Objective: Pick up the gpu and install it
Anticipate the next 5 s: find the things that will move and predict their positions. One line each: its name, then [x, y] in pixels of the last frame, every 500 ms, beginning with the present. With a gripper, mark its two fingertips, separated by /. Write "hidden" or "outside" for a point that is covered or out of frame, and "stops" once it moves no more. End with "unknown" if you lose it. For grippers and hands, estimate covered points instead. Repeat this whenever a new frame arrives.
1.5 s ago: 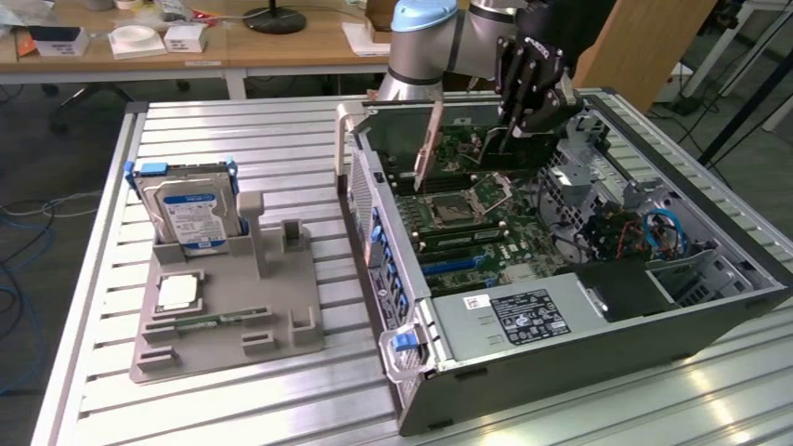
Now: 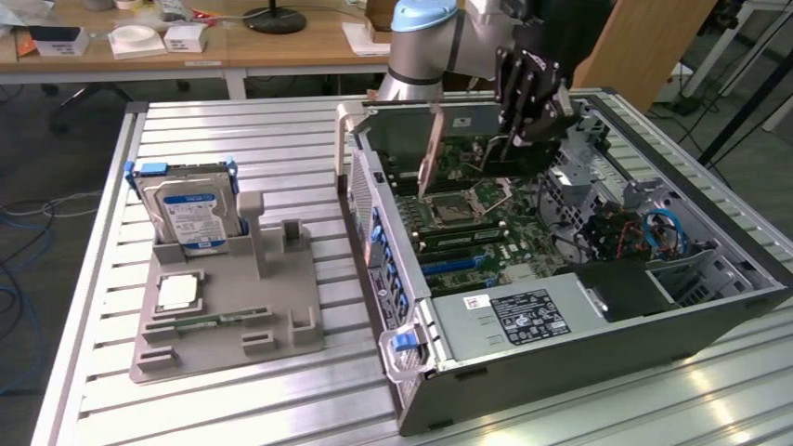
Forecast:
graphics card: [488, 155] [487, 158] [486, 161] [485, 164] [484, 167] [483, 172] [482, 176] [481, 180] [480, 184] [480, 187] [479, 190]
gripper: [501, 150]/[507, 159] [500, 153]/[506, 162] [499, 156]/[505, 165] [498, 160]/[504, 169] [496, 164]/[502, 173] [495, 168]/[500, 178] [494, 172]/[499, 181] [492, 175]/[498, 185] [491, 179]/[496, 188] [490, 182]/[495, 191] [489, 185]/[494, 195]

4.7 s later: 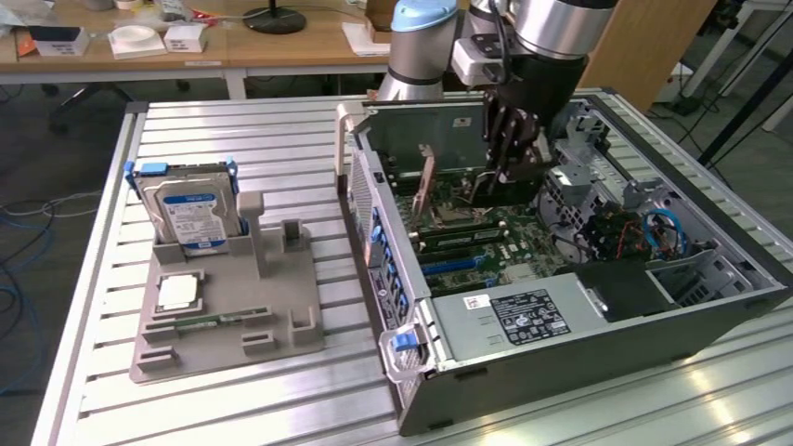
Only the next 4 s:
graphics card: [480, 188] [479, 192] [478, 195] [478, 198] [477, 201] [477, 204] [476, 207] stops
gripper: [490, 183]/[495, 193] [489, 187]/[494, 196] [488, 189]/[493, 199] [488, 192]/[493, 201] [487, 195]/[493, 204] [487, 199]/[492, 208] [487, 202]/[492, 211] stops

